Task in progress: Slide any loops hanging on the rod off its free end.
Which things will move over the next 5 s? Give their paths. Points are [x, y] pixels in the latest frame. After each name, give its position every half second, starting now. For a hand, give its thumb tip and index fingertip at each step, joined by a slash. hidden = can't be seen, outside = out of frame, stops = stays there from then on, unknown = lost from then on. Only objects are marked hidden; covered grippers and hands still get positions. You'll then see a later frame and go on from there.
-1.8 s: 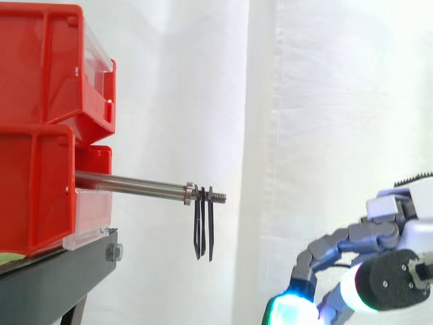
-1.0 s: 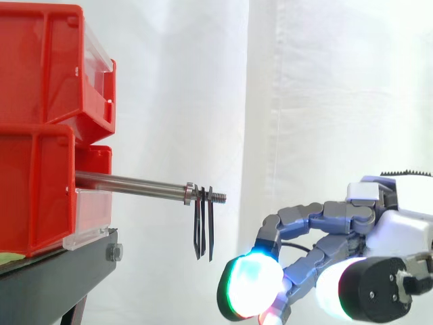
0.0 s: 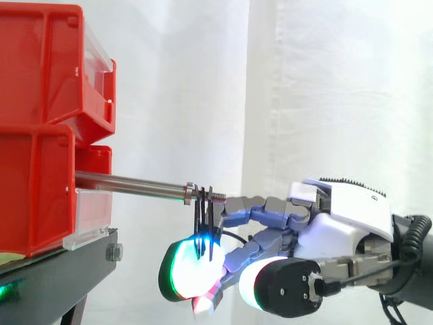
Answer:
black rubber loop: [198, 222] [198, 222] [198, 222] [199, 223] [199, 223] [202, 221] [203, 219] [200, 219] [203, 224] [214, 240] [226, 256]
black rubber loop: [203, 221] [203, 221] [203, 221] [203, 221] [204, 221] [206, 221] [207, 220] [207, 219] [210, 223] [221, 239] [232, 255]
black rubber loop: [211, 223] [211, 223] [211, 223] [211, 223] [211, 223] [211, 224] [213, 224] [213, 223] [217, 225] [228, 242] [239, 259]
threaded steel rod: [149, 188] [149, 188] [149, 188] [149, 188] [149, 188] [149, 188] [149, 188] [149, 188] [149, 190] [151, 196] [153, 203]
five-fingered robot hand: [244, 286]/[192, 281] [237, 273]/[184, 272] [231, 259]/[177, 261] [227, 245]/[174, 249] [228, 246]/[171, 251] [225, 240]/[173, 248] [219, 239]/[183, 251] [218, 239]/[190, 252] [222, 241]/[194, 256] [233, 255]/[206, 274] [245, 269]/[217, 293]

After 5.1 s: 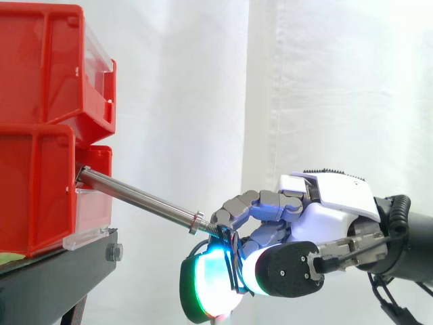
black rubber loop: [228, 259] [264, 248] [271, 235] [271, 227] [277, 225] [283, 222] [286, 221] [278, 221] [274, 221] [273, 231] [279, 234]
black rubber loop: [234, 259] [272, 244] [279, 230] [280, 222] [286, 221] [291, 220] [294, 219] [290, 218] [286, 217] [286, 216] [290, 216]
black rubber loop: [241, 263] [278, 243] [288, 229] [287, 221] [294, 226] [300, 230] [306, 233] [307, 231] [307, 227] [310, 219] [313, 217]
threaded steel rod: [153, 204] [152, 200] [152, 199] [152, 198] stops
five-fingered robot hand: [247, 272]/[219, 297] [287, 248]/[265, 273] [301, 231]/[279, 257] [306, 223]/[281, 248] [312, 223]/[283, 244] [318, 224]/[286, 239] [321, 223]/[287, 235] [319, 220]/[286, 232] [316, 217]/[285, 230] [314, 212]/[284, 228] [307, 202]/[288, 227]

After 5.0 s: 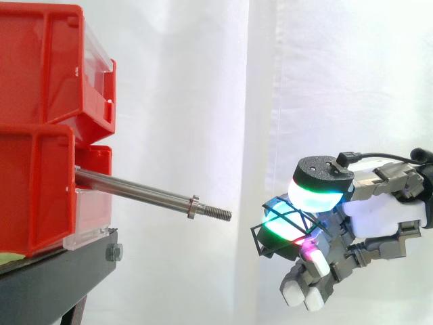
black rubber loop: [279, 234] [288, 238] [291, 241] [294, 252] [299, 264] hidden hidden hidden hidden hidden hidden
black rubber loop: [290, 216] [294, 218] [296, 220] [299, 232] [305, 241] hidden hidden hidden hidden hidden hidden
black rubber loop: [313, 217] [314, 217] [315, 223] [316, 239] [320, 234] [325, 237] [327, 234] [325, 224] stops
five-fingered robot hand: [307, 202]/[288, 227] [303, 197]/[290, 226] [305, 199]/[292, 228] [308, 210]/[294, 239] [310, 215]/[299, 246] [309, 215]/[298, 246] [309, 210]/[298, 240] [306, 202]/[295, 231] stops

